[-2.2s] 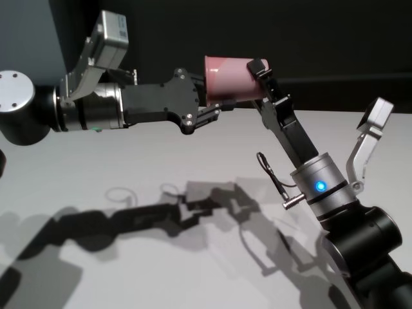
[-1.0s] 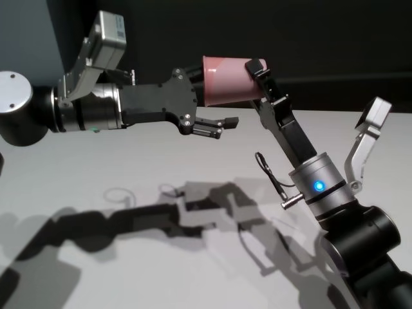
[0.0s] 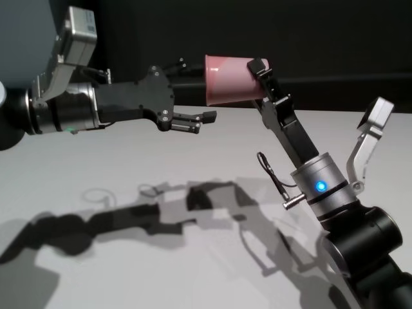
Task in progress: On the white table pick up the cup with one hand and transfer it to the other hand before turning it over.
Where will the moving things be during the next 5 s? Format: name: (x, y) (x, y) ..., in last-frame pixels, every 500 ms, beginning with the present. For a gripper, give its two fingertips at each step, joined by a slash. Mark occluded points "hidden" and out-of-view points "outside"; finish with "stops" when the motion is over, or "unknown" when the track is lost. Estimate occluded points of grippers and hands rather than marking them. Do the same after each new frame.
pink plastic cup: (236, 80) (235, 80) (234, 80) (234, 80) (235, 80) (235, 80) (234, 80) (234, 80) (238, 90) (242, 100) (243, 113)
robot's left gripper: (204, 64)/(216, 108) (166, 58)/(186, 97) (123, 56)/(154, 87) (110, 78)/(144, 104) (109, 106)/(143, 130) (112, 120)/(145, 145) stops
robot's right gripper: (249, 61)/(245, 78) (249, 61)/(245, 78) (249, 61)/(245, 78) (249, 61)/(245, 78) (249, 61)/(245, 78) (249, 61)/(245, 78) (249, 61)/(245, 78) (249, 63)/(246, 79) (252, 66)/(258, 82) (256, 71)/(271, 84) (238, 95)/(261, 100)

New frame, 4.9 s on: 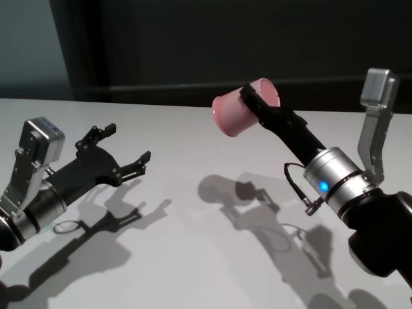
pink plastic cup: (245, 108) (235, 136) (221, 160) (212, 176) (213, 186) (216, 190) stops
robot's right gripper: (243, 89)/(264, 96) (227, 118)/(253, 118) (213, 143)/(239, 138) (202, 161)/(228, 154) (201, 170)/(226, 163) (202, 175)/(227, 168) (201, 177)/(229, 168) (198, 178)/(232, 167) (198, 177)/(232, 167) (199, 168)/(233, 157) (204, 141)/(241, 130)

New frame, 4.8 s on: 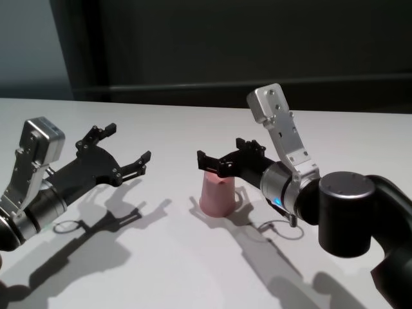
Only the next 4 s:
robot's right gripper: (200, 153)/(236, 142) (216, 125)/(254, 116) (246, 128)/(283, 122) (261, 147)/(298, 142) (262, 150)/(299, 145) (261, 149)/(297, 144) stops

